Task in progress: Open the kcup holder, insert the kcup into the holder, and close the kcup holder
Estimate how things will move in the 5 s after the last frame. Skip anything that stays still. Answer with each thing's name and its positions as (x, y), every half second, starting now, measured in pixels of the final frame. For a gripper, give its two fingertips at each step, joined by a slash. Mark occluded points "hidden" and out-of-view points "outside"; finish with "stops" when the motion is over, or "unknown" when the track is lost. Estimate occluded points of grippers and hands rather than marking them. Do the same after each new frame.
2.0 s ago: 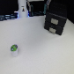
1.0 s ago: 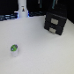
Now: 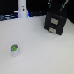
black K-cup drawer with silver handle: (55, 20) (55, 20) (55, 20) (55, 20) (55, 20) (55, 20) (55, 20) (55, 20) (55, 21) (55, 23) (54, 25)
robot gripper: (50, 8)/(60, 11) (51, 10)/(61, 13) (52, 12)/(61, 16) (52, 14)/(61, 18) (51, 16)/(61, 20) (51, 21)/(60, 25) (51, 22)/(59, 26) (51, 22)/(58, 26) (50, 25)/(57, 28) (49, 28)/(57, 32) (48, 31)/(56, 35)

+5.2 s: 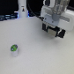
black K-cup drawer with silver handle: (54, 25) (53, 27) (53, 28) stops
robot gripper: (47, 32)/(56, 37) (46, 34)/(55, 39) (45, 36)/(55, 42) (43, 35)/(54, 43) (39, 34)/(49, 45) (36, 34)/(41, 48) (31, 35)/(35, 50) (26, 35)/(28, 50) (21, 36)/(20, 51) (17, 38)/(14, 54) (16, 41)/(14, 55)

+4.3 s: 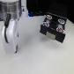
white K-cup with green lid: (14, 50) (14, 50) (14, 50) (14, 50) (15, 49) (19, 40) (25, 28) (35, 16) (45, 10) (51, 9) (54, 10)
robot gripper: (17, 37)/(15, 53) (16, 40)/(14, 55) (15, 42)/(13, 56) (15, 45)/(12, 58) (15, 45)/(13, 54) (18, 36)/(17, 44) (25, 23)/(25, 30) (33, 12)/(37, 16) (42, 6)/(48, 9) (47, 5)/(55, 8) (51, 6)/(58, 8)

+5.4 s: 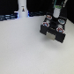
white K-cup with green lid: (57, 12) (56, 16) (55, 20) (55, 23) (54, 24) (54, 25) (54, 25) (54, 25) hidden hidden hidden
robot gripper: (54, 7)/(61, 9) (53, 12)/(60, 14) (53, 16)/(60, 18) (52, 19)/(59, 21) (52, 21)/(59, 24) (51, 20)/(62, 24) (51, 19)/(63, 23) (48, 21)/(60, 26) (46, 28)/(59, 34) (44, 35)/(58, 41) (44, 39)/(57, 42)

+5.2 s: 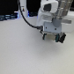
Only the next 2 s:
black K-cup drawer with silver handle: (53, 28) (54, 27) (54, 25) (55, 23) (55, 20)
robot gripper: (44, 40)/(57, 42) (46, 39)/(58, 39) (49, 35)/(60, 36) (51, 31)/(60, 31) (52, 27)/(60, 26)

